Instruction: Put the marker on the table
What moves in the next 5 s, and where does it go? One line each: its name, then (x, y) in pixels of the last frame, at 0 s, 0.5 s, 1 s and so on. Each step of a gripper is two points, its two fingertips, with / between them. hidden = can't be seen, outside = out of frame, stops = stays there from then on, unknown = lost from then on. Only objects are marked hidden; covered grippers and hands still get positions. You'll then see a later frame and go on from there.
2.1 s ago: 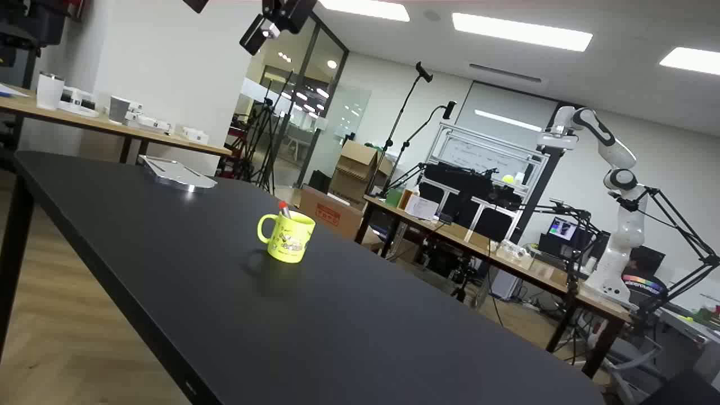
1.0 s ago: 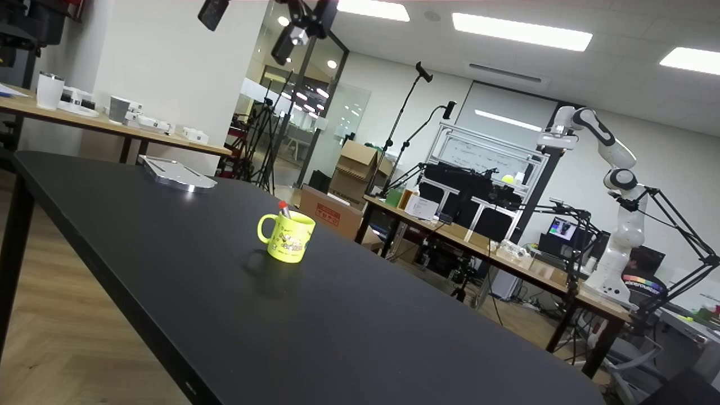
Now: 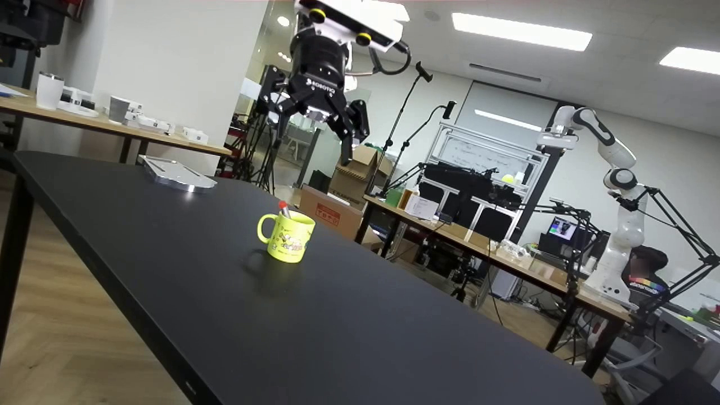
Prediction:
gripper: (344, 163)/(280, 145) (336, 172)/(280, 157) (337, 172)/(281, 158) (346, 160)/(305, 160) (335, 157)/(301, 163) (330, 166)/(300, 172) (319, 186)/(289, 190) (318, 189)/(288, 193) (306, 194)/(276, 199) (304, 198)/(275, 204) (295, 210)/(276, 215)

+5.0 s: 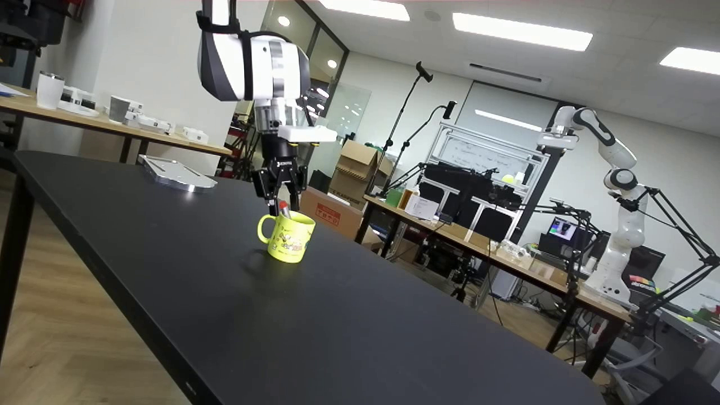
red-capped marker: (291, 230) (292, 227) (300, 208) (320, 194) (365, 214) (403, 265) (409, 304) (407, 312) (407, 312) (400, 345) (400, 362)
gripper: (295, 210)/(276, 215) (290, 210)/(283, 212) (298, 196)/(292, 198) (318, 174)/(311, 175) (353, 184)/(345, 185) (405, 242)/(396, 244) (399, 283)/(389, 285) (400, 282)/(391, 285) (400, 282)/(391, 285) (393, 307)/(383, 310) (386, 340)/(376, 343)

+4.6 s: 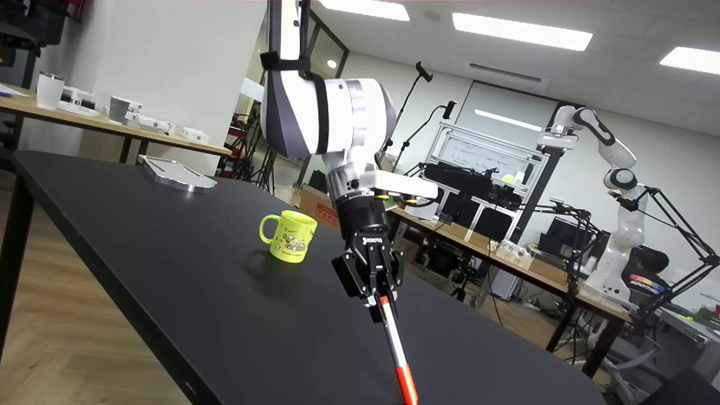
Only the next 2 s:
red-capped marker: (398, 352) (401, 365) (398, 372) stops
gripper: (391, 318)/(381, 321) (385, 342)/(375, 346) (385, 343)/(375, 347) (398, 329)/(370, 336) (410, 283)/(370, 288)

